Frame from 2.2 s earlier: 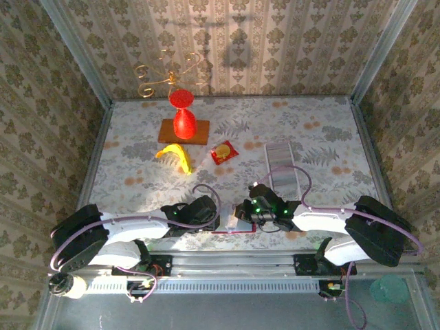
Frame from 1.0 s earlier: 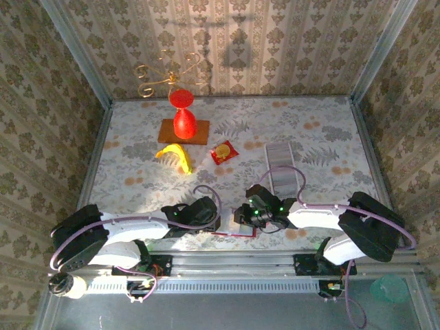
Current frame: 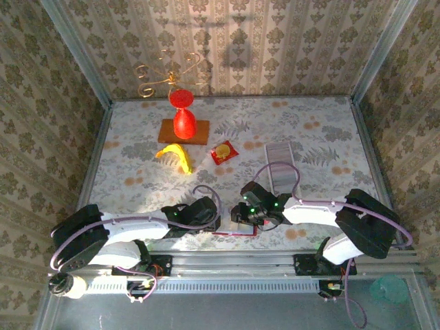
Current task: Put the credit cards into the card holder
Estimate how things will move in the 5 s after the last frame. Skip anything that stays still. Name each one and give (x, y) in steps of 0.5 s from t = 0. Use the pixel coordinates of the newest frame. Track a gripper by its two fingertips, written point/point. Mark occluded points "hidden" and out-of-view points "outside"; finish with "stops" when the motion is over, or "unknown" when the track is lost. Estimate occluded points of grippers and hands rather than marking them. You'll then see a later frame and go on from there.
robot's right gripper: (233, 218)/(239, 219) (232, 219)/(236, 219) (231, 219)/(234, 219) (231, 218)/(233, 219) (228, 217)/(230, 218) (229, 216)/(235, 217) (238, 216)/(246, 217) (243, 220)/(251, 221) (236, 218)/(244, 219) (228, 217)/(236, 219) (225, 217)/(233, 219)

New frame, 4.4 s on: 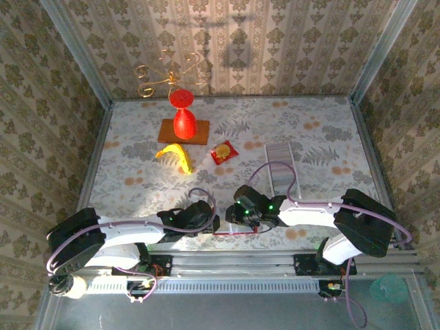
gold credit card: (224, 220) (224, 220) (224, 220) (222, 220) (220, 220) (219, 219) (224, 213) (232, 202) hidden hidden hidden
robot's left gripper: (213, 221)/(218, 220) (213, 220)/(218, 220) (213, 220)/(217, 220) (212, 220)/(216, 220) (208, 220)/(212, 220) (201, 220)/(207, 219) (196, 217)/(204, 217) (194, 218)/(205, 218) (199, 219)/(210, 219) stops
robot's right gripper: (229, 217)/(237, 219) (226, 217)/(233, 219) (224, 217)/(231, 218) (221, 215)/(228, 217) (214, 215)/(221, 217) (210, 214)/(218, 217) (201, 209)/(210, 212) (223, 187)/(235, 177) (270, 187)/(275, 161) (282, 188)/(279, 164) (282, 191)/(278, 167)

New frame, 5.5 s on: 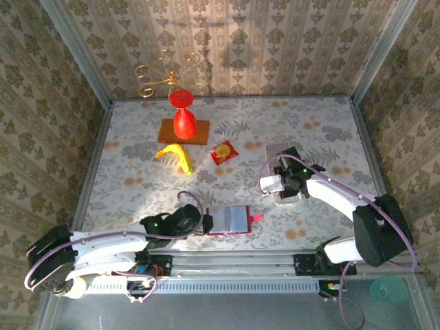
gold credit card: hidden hidden hidden hidden (252, 201) (248, 205) (241, 210) (234, 215) (231, 215) stops
robot's right gripper: (282, 190)/(279, 175) (282, 188)/(280, 178) (283, 185)/(281, 179) (280, 188)/(280, 188) (264, 195)/(264, 195) (247, 205)/(247, 205) (239, 209)/(239, 209) (235, 211)/(235, 211) (232, 211)/(232, 211) stops

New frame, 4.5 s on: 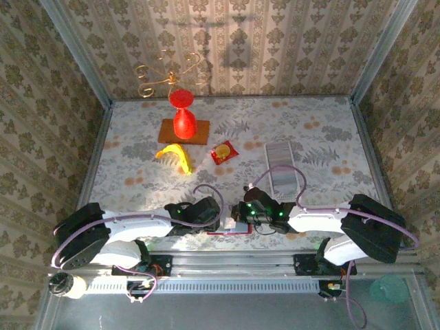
gold credit card: (231, 217) (231, 217) (230, 217) (230, 218) (229, 220) (228, 220) (226, 221) (225, 221) stops

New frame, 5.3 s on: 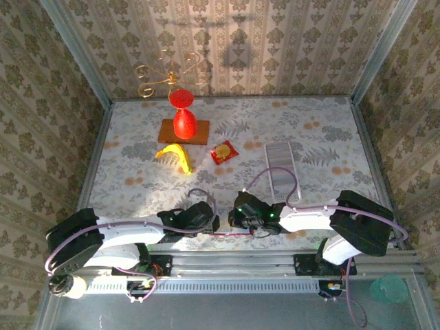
red card holder: (231, 221) (232, 221) (232, 221) (229, 222) (224, 223) stops
gold credit card: (222, 221) (222, 221) (222, 221) (218, 221) (213, 221) (208, 222) hidden hidden hidden hidden hidden
robot's left gripper: (210, 221)/(217, 220) (210, 221)/(217, 220) (212, 220)/(215, 220) (206, 220)/(206, 220) (199, 221)/(199, 221) (198, 221)/(199, 221) (198, 220)/(199, 220) (210, 215)/(219, 215) (223, 219)/(229, 219) (218, 223)/(219, 223) (214, 228)/(214, 228)
robot's right gripper: (231, 219)/(231, 219) (229, 220)/(229, 220) (228, 220)/(228, 220) (239, 210)/(245, 211) (251, 218)/(256, 219) (247, 220)/(251, 221) (248, 220)/(248, 220) (246, 222)/(246, 222) stops

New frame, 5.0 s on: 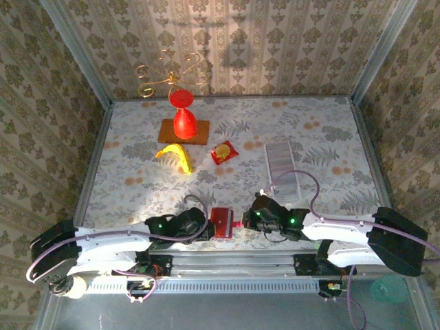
robot's right gripper: (244, 219)/(244, 219) (233, 218)/(233, 218) (226, 220)/(226, 220) (225, 221)/(225, 221) (225, 220)/(225, 220) (225, 219)/(225, 219) (225, 217)/(225, 217) (223, 218)/(223, 218) stops

